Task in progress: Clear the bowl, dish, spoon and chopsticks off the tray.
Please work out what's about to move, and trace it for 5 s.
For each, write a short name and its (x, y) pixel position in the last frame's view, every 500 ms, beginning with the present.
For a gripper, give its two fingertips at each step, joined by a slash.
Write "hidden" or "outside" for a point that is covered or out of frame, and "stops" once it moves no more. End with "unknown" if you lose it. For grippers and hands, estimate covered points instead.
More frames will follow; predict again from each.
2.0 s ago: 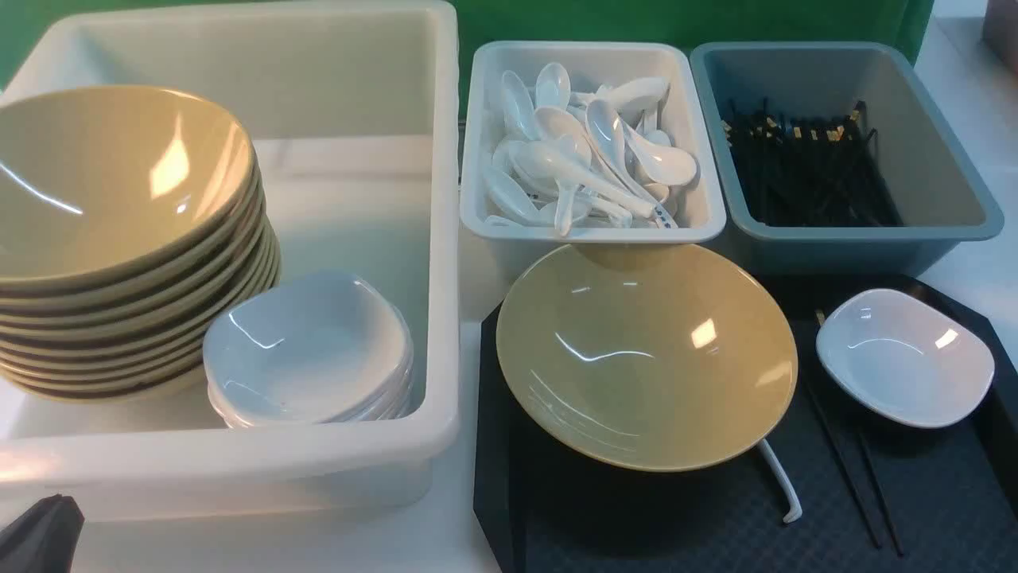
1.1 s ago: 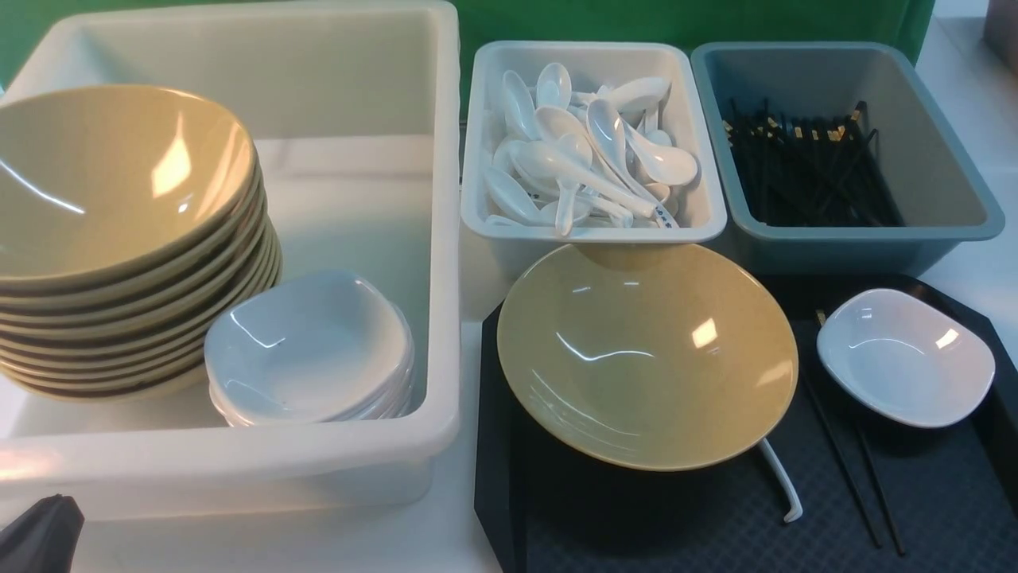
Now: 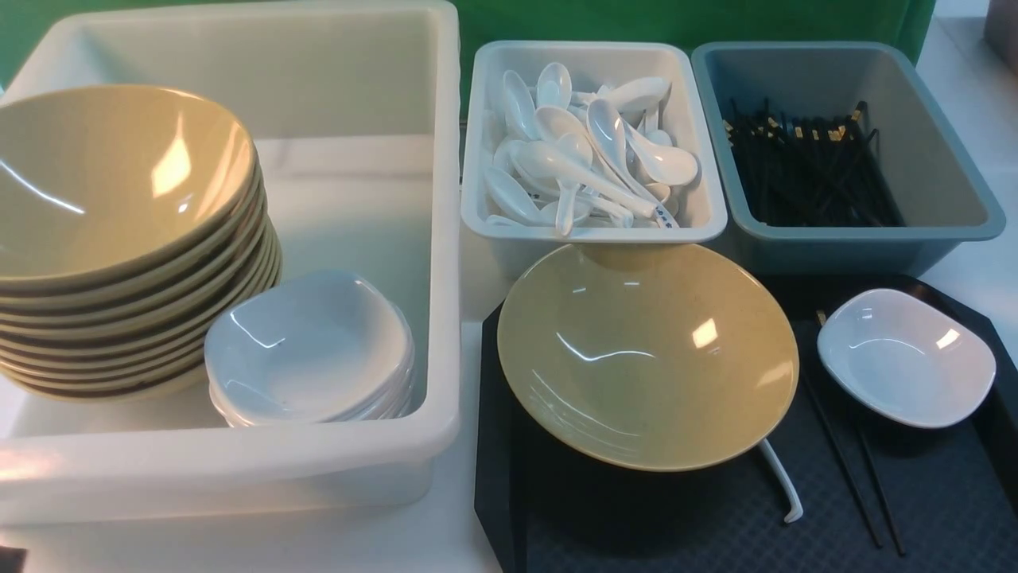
large tan bowl: (647, 357) (647, 357) (647, 357) (647, 357) (647, 357) (647, 357) (647, 357) (654, 363) (676, 380) (699, 398) (733, 425)
robot's left gripper: outside outside outside (215, 412)/(215, 412) (71, 462)/(71, 463) (376, 328)/(376, 328) (654, 304)/(654, 304) (708, 419)/(708, 419) (777, 424)/(778, 425) (599, 270)/(625, 290) (620, 347)/(634, 356)
robot's right gripper: outside outside outside (866, 421)/(898, 422) (763, 360)/(806, 375) (843, 377)/(881, 369) outside outside outside outside outside

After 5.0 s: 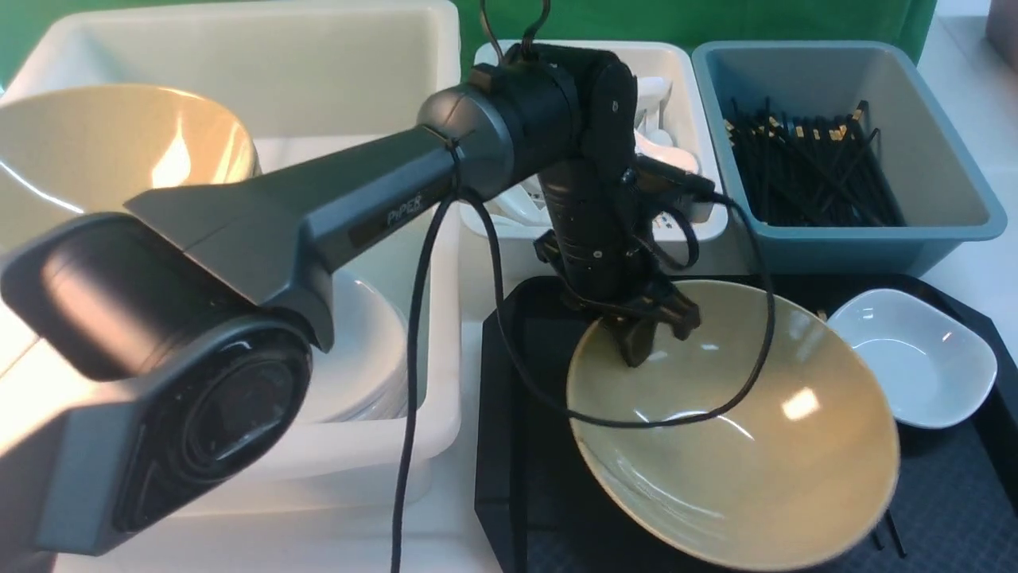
large tan bowl: (733, 425) (648, 193) (255, 71) (92, 151) (91, 160) stops
white soup spoon: hidden (748, 420) (763, 418) (756, 419) (753, 420) (751, 420) (760, 397) (770, 374) (684, 35) (565, 145) (565, 145)
robot's left gripper: (620, 347)/(634, 356) (589, 133)/(591, 134) outside outside outside outside outside outside outside (5, 400)/(5, 400) (59, 407)/(59, 407)
robot's right gripper: outside outside outside outside (960, 497)/(977, 494) (827, 455)/(864, 441) (752, 447)/(779, 436) (768, 400)/(773, 397) (681, 83)/(690, 79) (708, 110)/(751, 98) (889, 394)/(902, 391)

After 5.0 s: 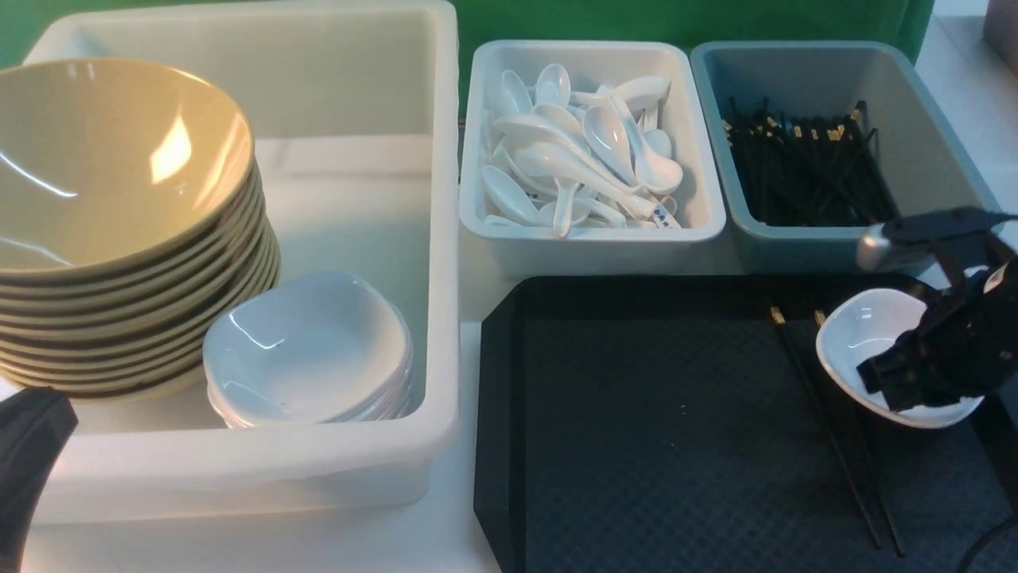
small white dish: (905, 358) (905, 378) (905, 398) (832, 351) (650, 214) (425, 246) (299, 345) stops
pair of black chopsticks: (843, 427) (836, 427) (828, 427) (820, 427) (807, 427) (802, 427) (802, 427) (802, 427) (802, 427) (828, 452) (825, 419)
robot's right gripper: (889, 394)/(902, 391) (832, 368)/(852, 360) (941, 404)/(1000, 405) (925, 416)/(965, 419) (842, 208)/(849, 208) (406, 205)/(416, 201) (524, 225)/(568, 205) (821, 404)/(875, 392) (782, 413)/(823, 406) (843, 410)/(846, 408) (849, 437)/(866, 429)

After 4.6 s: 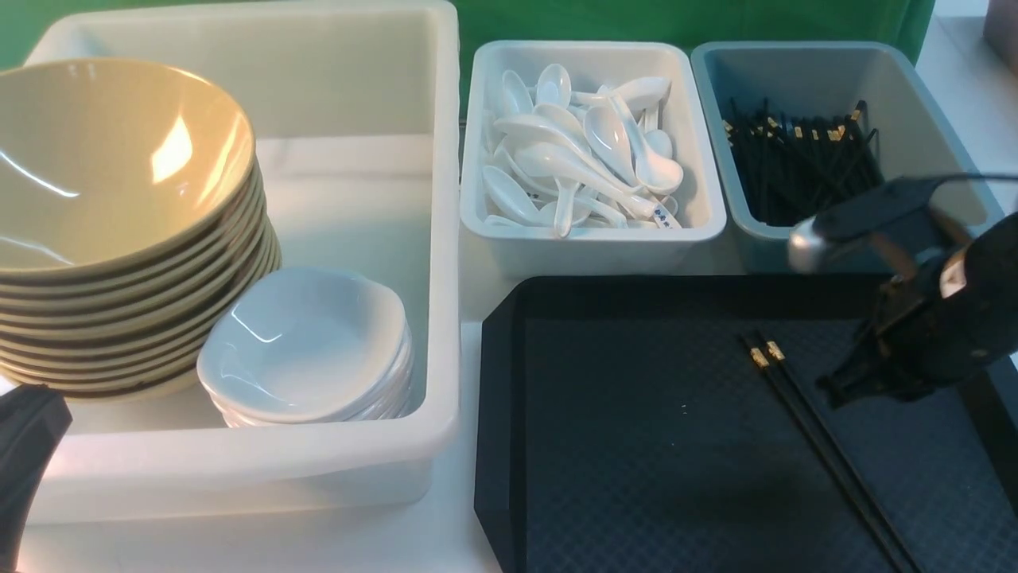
pair of black chopsticks: (833, 457) (823, 410) (813, 362) (803, 315) (830, 92) (787, 163) stops
robot's left gripper: (52, 404)/(52, 404) (53, 405)/(53, 405) (53, 405)/(53, 405) (53, 405)/(53, 405) (38, 400)/(38, 400) (37, 400)/(37, 400) (37, 400)/(37, 400) (38, 400)/(38, 400) (40, 401)/(40, 401) (40, 401)/(40, 401) (12, 461)/(12, 461)
robot's right gripper: (851, 391)/(854, 389) (834, 457)/(865, 445) (818, 471)/(831, 465) (801, 357)/(814, 347) outside outside (987, 343)/(993, 340) outside outside outside outside

